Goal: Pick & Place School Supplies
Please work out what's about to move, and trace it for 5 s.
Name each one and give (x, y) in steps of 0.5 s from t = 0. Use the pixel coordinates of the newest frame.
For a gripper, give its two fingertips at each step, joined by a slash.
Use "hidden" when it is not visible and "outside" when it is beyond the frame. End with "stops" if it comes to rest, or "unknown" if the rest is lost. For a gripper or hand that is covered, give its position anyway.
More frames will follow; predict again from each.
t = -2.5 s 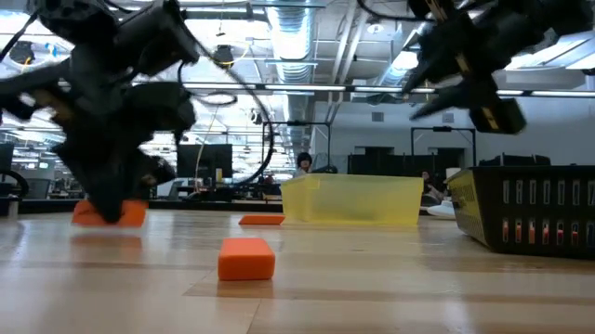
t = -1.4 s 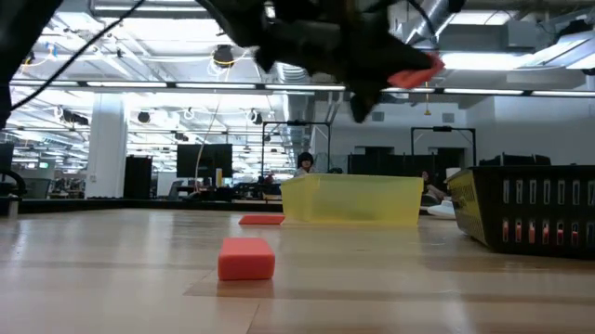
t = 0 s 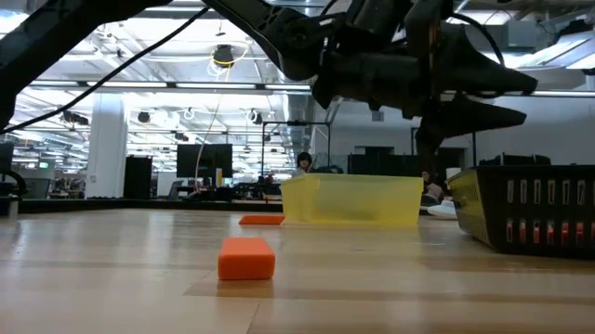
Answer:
robot's left gripper: (527, 108)/(536, 77) (382, 106)/(384, 100) (256, 161)/(256, 161) (261, 191)/(261, 191) (261, 214)/(261, 214) (261, 211)/(261, 211) (261, 207)/(261, 207) (255, 212)/(255, 212) (256, 212)/(256, 212) (268, 200)/(268, 200) (267, 206)/(267, 206)

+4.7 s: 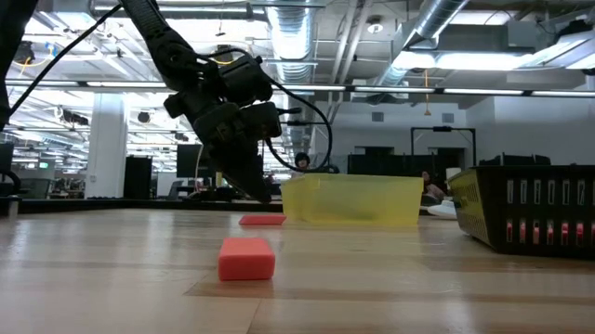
robot's left gripper: (268, 201)/(268, 201) (265, 215)/(265, 215) (260, 219)/(260, 219) (247, 225)/(247, 225) (257, 207)/(257, 207) (254, 216)/(254, 216) (244, 223)/(244, 223) (260, 198)/(260, 198) (263, 196)/(263, 196) (257, 218)/(257, 218) (261, 212)/(261, 212)

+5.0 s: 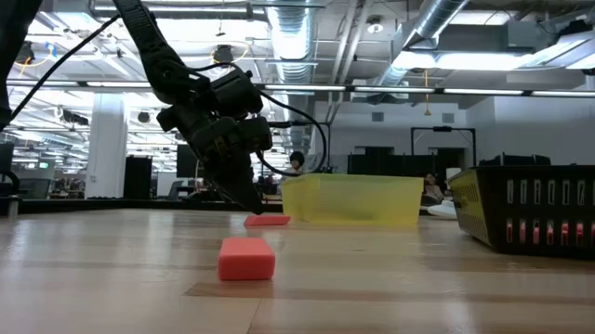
robot's left gripper: (261, 212)/(261, 212) (264, 206)/(264, 206) (262, 210)/(262, 210) (260, 217)/(260, 217) (254, 223)/(254, 223) (259, 202)/(259, 202) (259, 89)/(259, 89) (234, 118)/(234, 118) (222, 133)/(222, 133) (213, 146)/(213, 146) (216, 143)/(216, 143)
robot's right gripper: outside outside outside outside outside outside outside (310, 108)/(316, 118) (296, 162)/(296, 162) (268, 184)/(268, 184) (274, 178)/(274, 178)

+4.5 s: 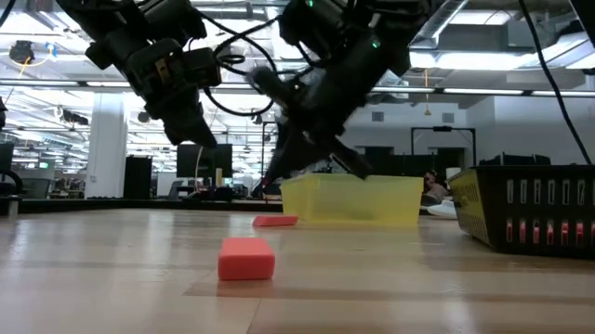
robot's left gripper: (213, 146)/(213, 146) (216, 143)/(216, 143) (214, 143)/(214, 143) (214, 143)/(214, 143) (216, 147)/(216, 147) (202, 168)/(202, 168) (199, 167)/(199, 167) (195, 169)/(195, 169) (195, 170)/(195, 170) (194, 171)/(194, 171) (182, 185)/(182, 185)
robot's right gripper: (268, 184)/(268, 184) (274, 178)/(274, 178) (319, 204)/(319, 204) (294, 166)/(294, 166) (279, 171)/(279, 171) (277, 185)/(277, 185) (273, 199)/(273, 199) (266, 208)/(266, 208) (270, 215)/(270, 215) (277, 222)/(277, 222) (281, 226)/(281, 226)

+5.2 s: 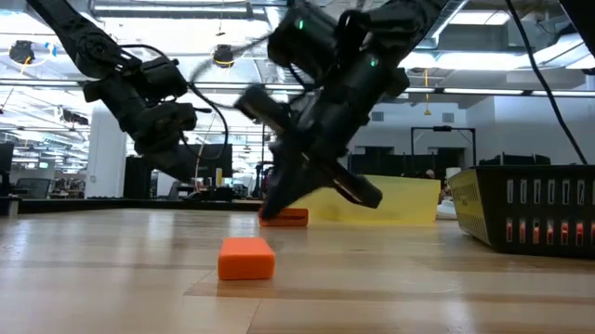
robot's left gripper: (187, 182)/(187, 182) (207, 165)/(207, 165) (227, 137)/(227, 137) (228, 135)/(228, 135) stops
robot's right gripper: (267, 219)/(267, 219) (167, 87)/(167, 87) (252, 91)/(257, 101) (303, 112)/(302, 124) (300, 138)/(296, 149) (289, 145)/(287, 157) (283, 183)/(282, 193) (279, 190)/(278, 198) (276, 189)/(275, 197) (281, 203)/(280, 211) (282, 208)/(281, 216)

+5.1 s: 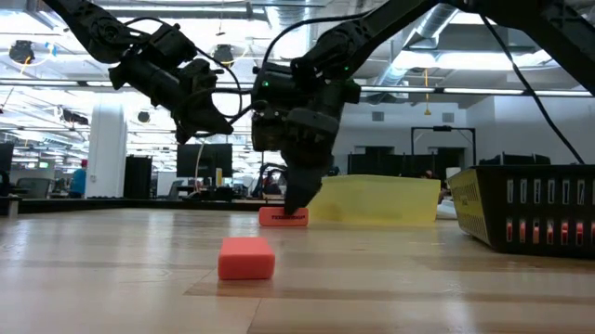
pink eraser: (563, 230) (563, 230) (563, 230) (563, 230) (563, 230) (576, 225) stops
pink eraser: (284, 217) (283, 216) (301, 173) (323, 120) (463, 130) (510, 130) (520, 126) (572, 183) (563, 221) stops
black slotted basket: (528, 211) (528, 211) (528, 211) (528, 211) (531, 203) (543, 204) (549, 209) stops
robot's left gripper: (232, 132)/(232, 132) (232, 132)/(232, 132) (232, 132)/(232, 132) (232, 132)/(232, 132) (232, 131)/(232, 131) (232, 130)/(232, 130) (232, 130)/(232, 130) (232, 130)/(232, 130) (232, 130)/(232, 130) (244, 79)/(244, 78) (251, 50)/(251, 49)
robot's right gripper: (289, 215)/(287, 223) (283, 219)/(283, 223) (281, 216)/(281, 217) (315, 132)/(315, 134) (457, 123)/(456, 126) (556, 155)/(554, 157) (518, 121)/(519, 122) (575, 194)/(576, 195) (539, 196)/(563, 206) (392, 67)/(407, 91) (337, 36)/(338, 39)

